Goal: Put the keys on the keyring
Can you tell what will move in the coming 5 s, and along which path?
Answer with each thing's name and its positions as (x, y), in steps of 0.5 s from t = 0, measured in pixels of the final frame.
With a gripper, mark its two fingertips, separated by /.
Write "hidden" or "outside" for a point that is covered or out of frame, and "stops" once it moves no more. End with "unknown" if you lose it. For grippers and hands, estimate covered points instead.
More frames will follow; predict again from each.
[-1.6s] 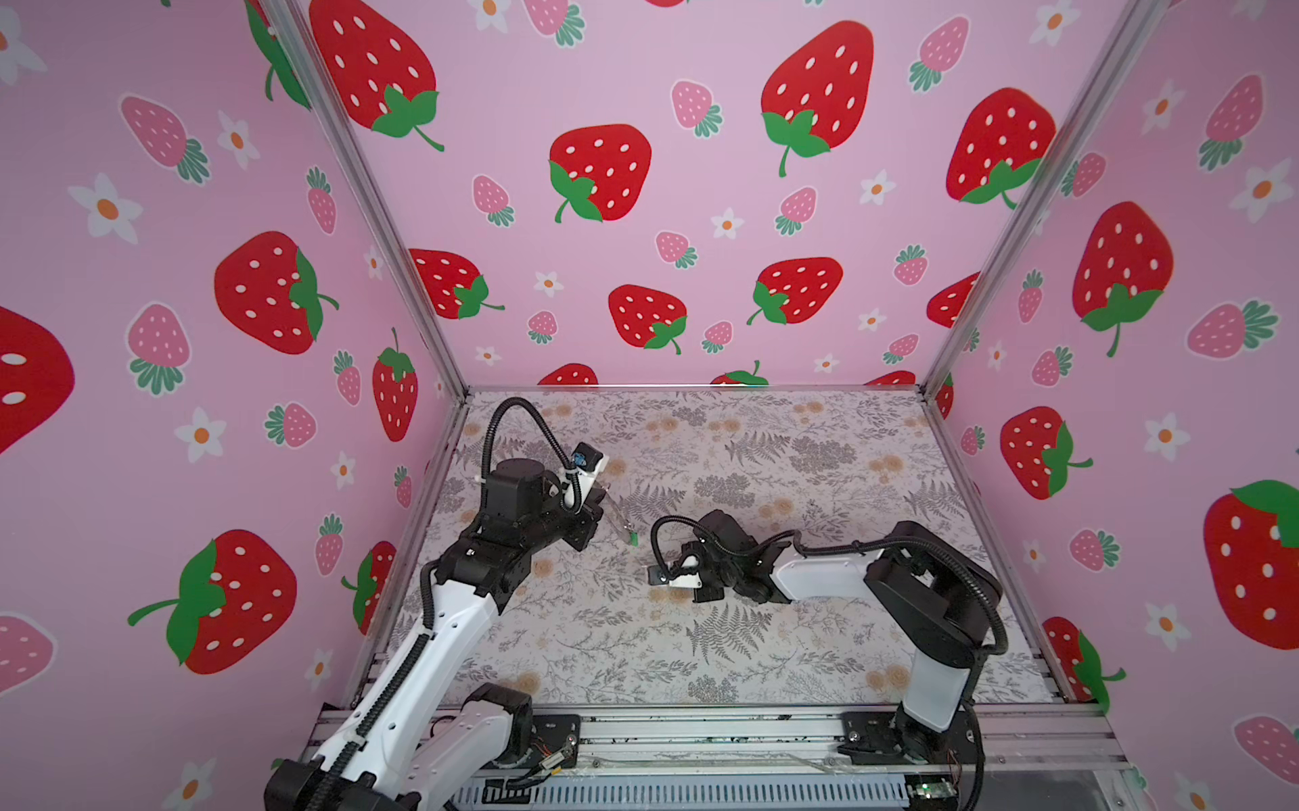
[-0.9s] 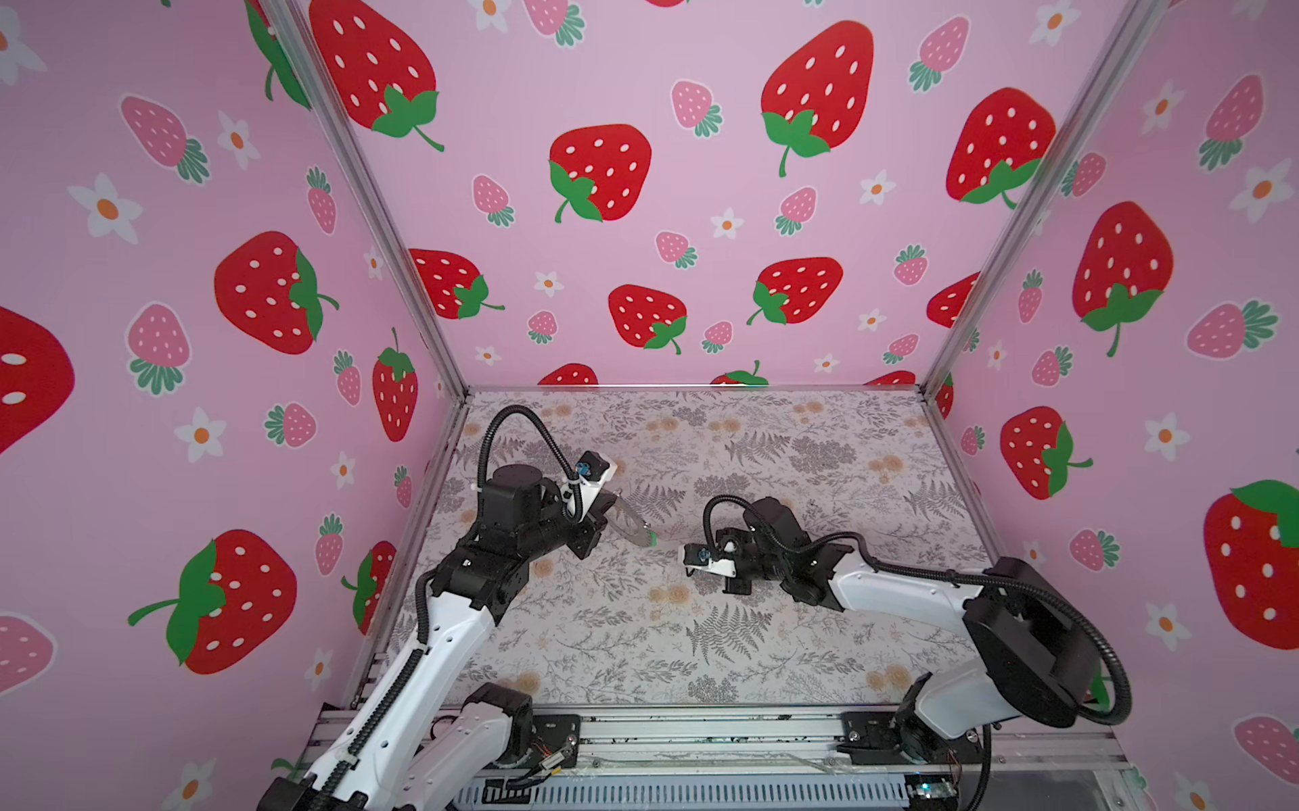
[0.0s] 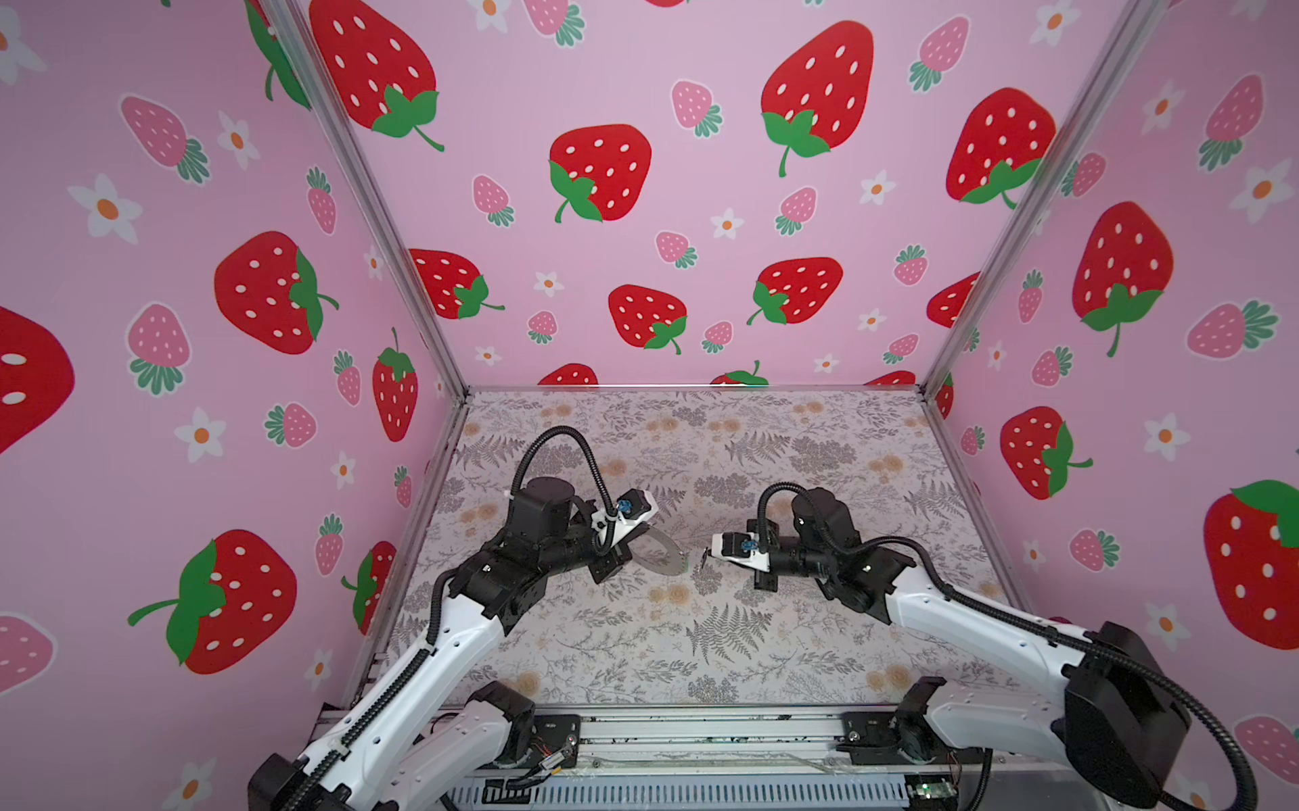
metal ring plate with keyrings: (654, 545) (666, 555) (679, 564) (687, 569) stops
green-headed key: (678, 570) (677, 580) (676, 590) (681, 596) (692, 598) (703, 596) (691, 598) (691, 596) (690, 598) (690, 600) (700, 601)
robot's left gripper: (645, 527)/(645, 528) (661, 535)/(661, 535) (671, 539)/(671, 540) (675, 538)/(675, 538) (684, 541)/(684, 541) stops

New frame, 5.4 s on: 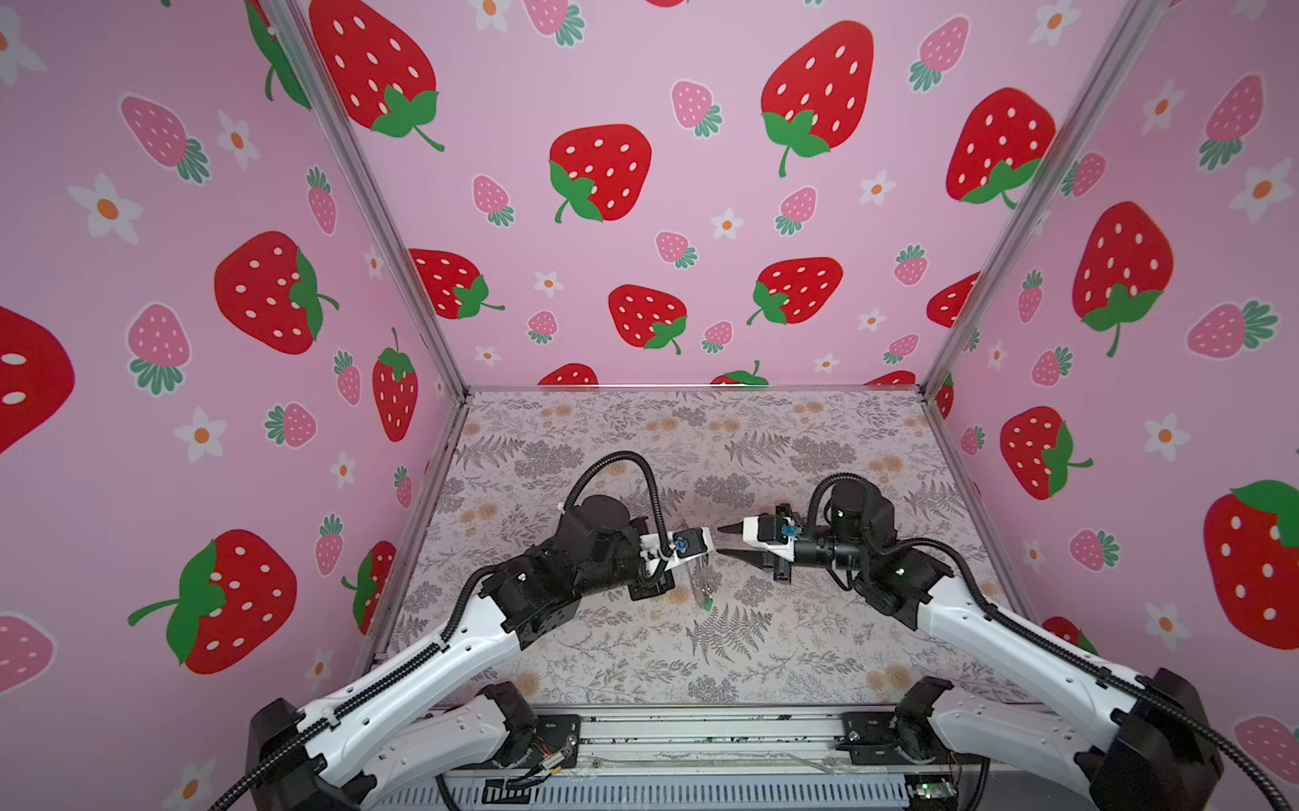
green-headed key: (708, 602) (723, 588) (735, 592) (725, 592) (717, 594) (712, 604) (708, 602) (710, 603) (708, 602) (712, 598) (721, 590)

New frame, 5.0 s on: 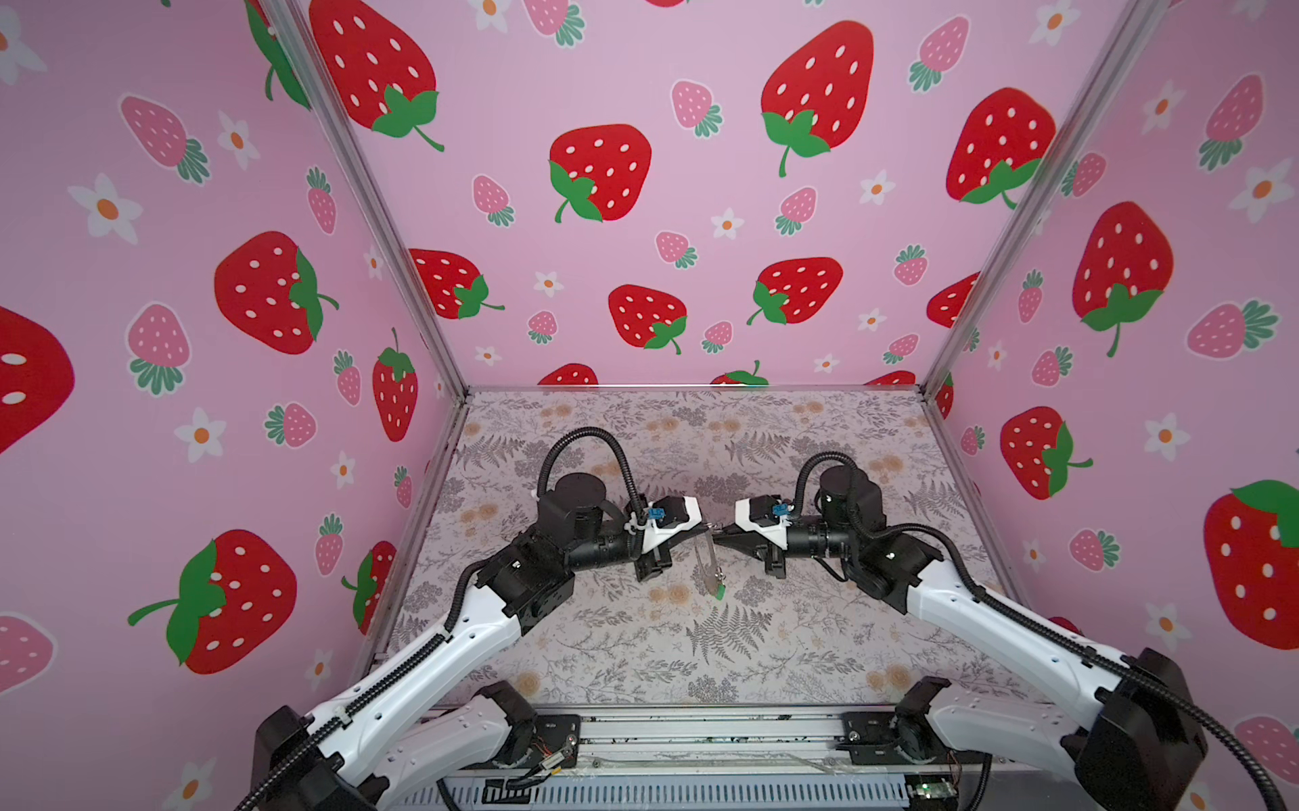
robot's right gripper: (711, 538)/(712, 534) (711, 531)/(711, 529) (722, 533)/(724, 517) (742, 521)/(744, 508) (730, 537)/(730, 524) (725, 539)/(725, 529) (725, 536)/(725, 533) stops

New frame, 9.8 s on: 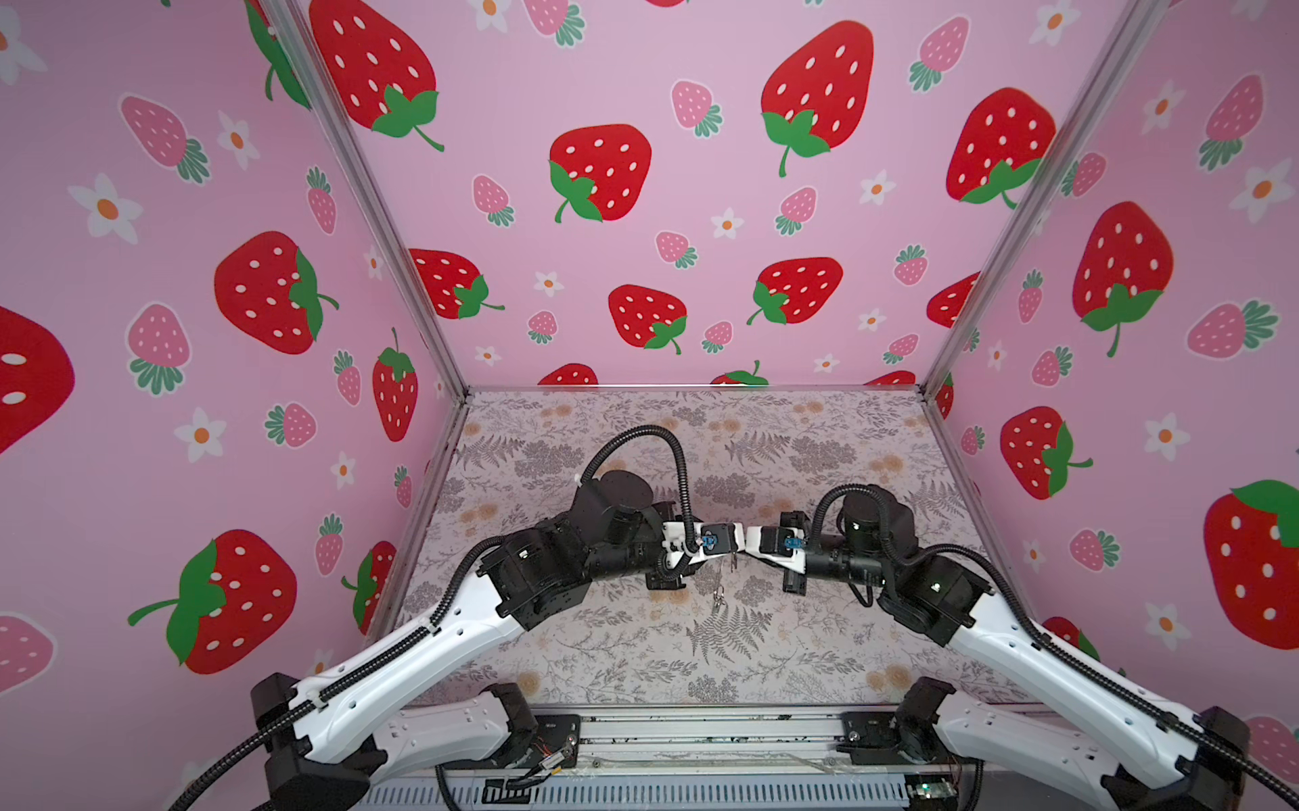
green-headed key: (721, 606) (721, 606) (718, 605) (717, 603) (718, 599) (717, 588) (717, 578) (737, 580) (741, 581) (721, 580) (735, 587)
dark-headed key: (733, 562) (733, 564) (731, 564) (731, 559) (731, 548) (733, 538) stops
robot's left gripper: (717, 530)/(720, 546) (722, 533)/(723, 547) (726, 537)/(728, 547) (726, 544)/(726, 546) (721, 539)/(721, 539) (725, 517)/(725, 517) stops
robot's right gripper: (728, 546)/(728, 546) (728, 546)/(728, 546) (728, 547)/(728, 547) (727, 546)/(727, 546) (736, 548)/(742, 524) (728, 545)/(735, 521) (728, 542)/(732, 526) (730, 527)/(730, 526) (723, 529)/(723, 527) (739, 529)/(744, 512) (735, 521)/(737, 509)

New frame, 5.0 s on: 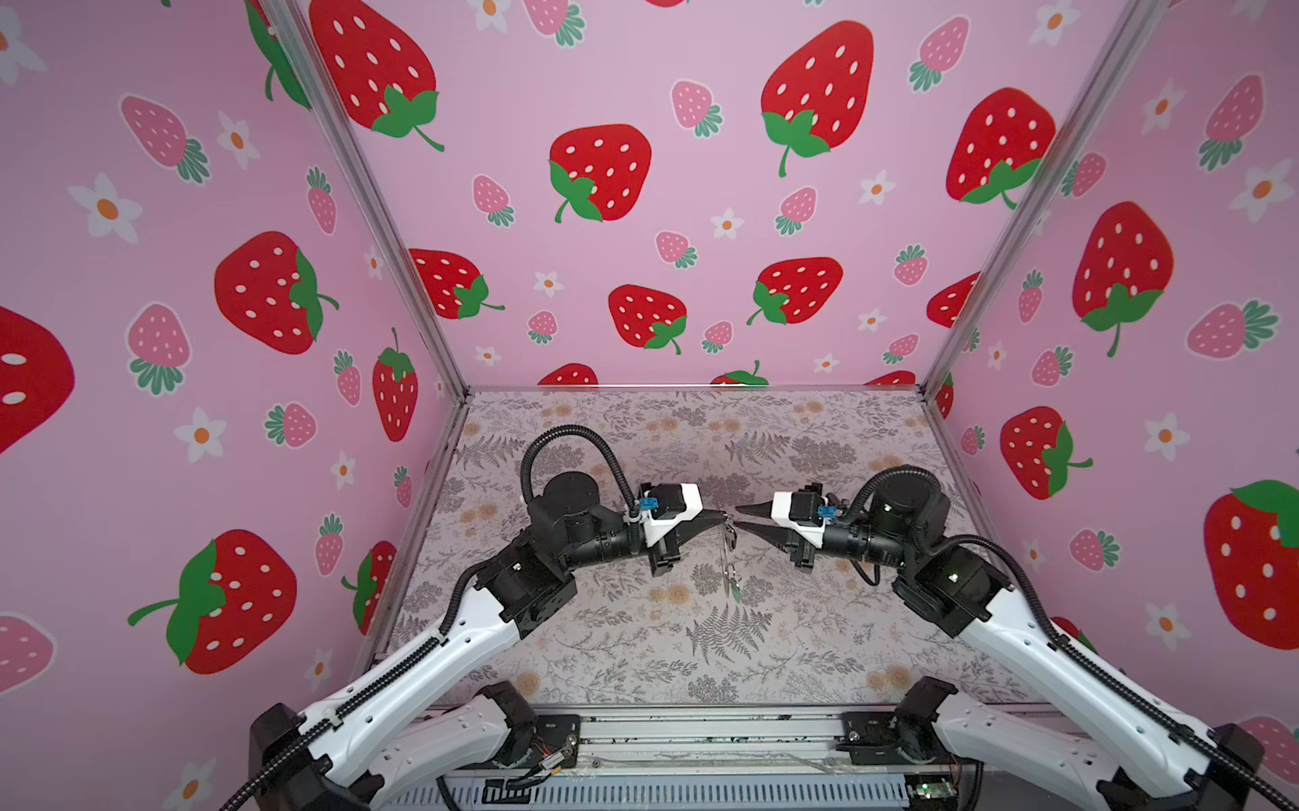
green-headed key: (737, 588) (731, 592) (721, 590) (717, 596) (717, 599) (717, 586) (719, 581) (717, 584) (721, 588) (725, 577) (724, 563)

